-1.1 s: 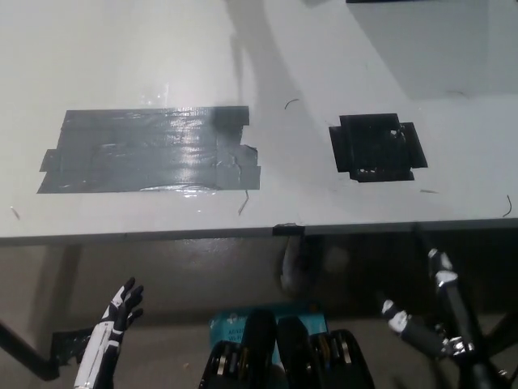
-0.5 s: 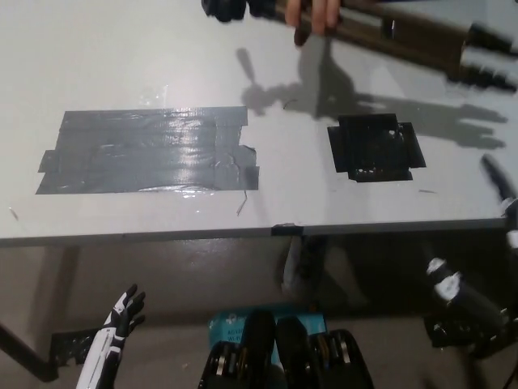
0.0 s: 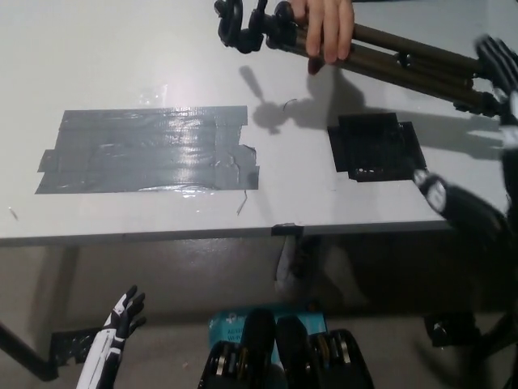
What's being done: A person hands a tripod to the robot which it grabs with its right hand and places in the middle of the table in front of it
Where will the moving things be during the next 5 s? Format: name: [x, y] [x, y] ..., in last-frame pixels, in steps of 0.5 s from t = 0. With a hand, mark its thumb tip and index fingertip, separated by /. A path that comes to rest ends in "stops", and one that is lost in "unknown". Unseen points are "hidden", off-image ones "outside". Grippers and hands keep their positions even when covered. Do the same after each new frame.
folded bronze and black tripod: [369, 55] [372, 50] [361, 59] [363, 74] [365, 79] [377, 98] [387, 124] [385, 135] stops
left robot hand: [146, 319]/[136, 286] [146, 318]/[135, 282] [151, 314]/[138, 277] [154, 319]/[139, 279] [156, 321]/[140, 280] [157, 323]/[141, 281] [158, 326]/[142, 283] [159, 329]/[142, 286] [159, 330]/[143, 286] [159, 326]/[144, 282] [158, 321]/[143, 277]
right robot hand: [406, 162]/[479, 41] [372, 103]/[381, 1] [380, 104]/[384, 21] [384, 104]/[383, 52] [381, 109]/[379, 52] [401, 127]/[392, 72] [406, 151]/[392, 93] [385, 166]/[375, 103] [400, 140]/[395, 61] [421, 100]/[449, 12] [387, 222]/[426, 118]
human hand: [312, 72]/[312, 55] [310, 66]/[315, 46] [303, 75]/[309, 54] [309, 90]/[310, 59] [312, 89]/[308, 38] outside outside outside outside outside outside

